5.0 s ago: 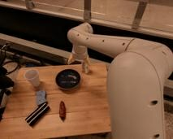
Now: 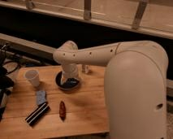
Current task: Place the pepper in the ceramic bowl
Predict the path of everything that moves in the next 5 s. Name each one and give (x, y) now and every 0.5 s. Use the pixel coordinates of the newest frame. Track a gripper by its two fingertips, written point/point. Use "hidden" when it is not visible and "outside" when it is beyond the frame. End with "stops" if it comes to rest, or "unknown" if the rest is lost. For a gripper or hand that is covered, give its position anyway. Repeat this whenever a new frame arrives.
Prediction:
robot's right gripper: (63, 84)/(82, 82) (62, 87)/(81, 84) (60, 92)/(79, 87) (59, 94)/(78, 89) (57, 100)/(76, 95) (57, 103)/(76, 98) (57, 104)/(75, 99) (57, 105)/(75, 100) (56, 106)/(75, 101) (56, 107)/(74, 102) (56, 108)/(73, 104)

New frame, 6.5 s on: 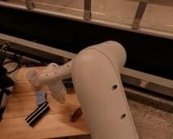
dark red pepper: (77, 115) (77, 115) (78, 116) (79, 116) (80, 117) (81, 117) (81, 118) (82, 118) (81, 117) (80, 114) (81, 108)
robot's right gripper: (60, 105)/(65, 103) (61, 102)/(77, 98) (68, 104)/(86, 102) (67, 101)/(79, 99) (66, 103)/(84, 102) (75, 115)/(94, 114) (76, 115)/(92, 114) (81, 116)/(87, 116) (83, 114)/(84, 114) (81, 113)/(82, 113) (81, 111)/(82, 111)

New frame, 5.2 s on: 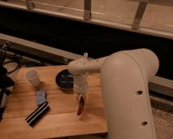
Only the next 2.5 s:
dark red pepper: (81, 106) (79, 93) (74, 85) (69, 84) (67, 81) (67, 78)
robot's right gripper: (81, 107)/(83, 107) (81, 90)/(82, 90) (76, 84)/(77, 84) (69, 85)/(70, 84) (68, 82)/(69, 82) (66, 76)/(67, 75)

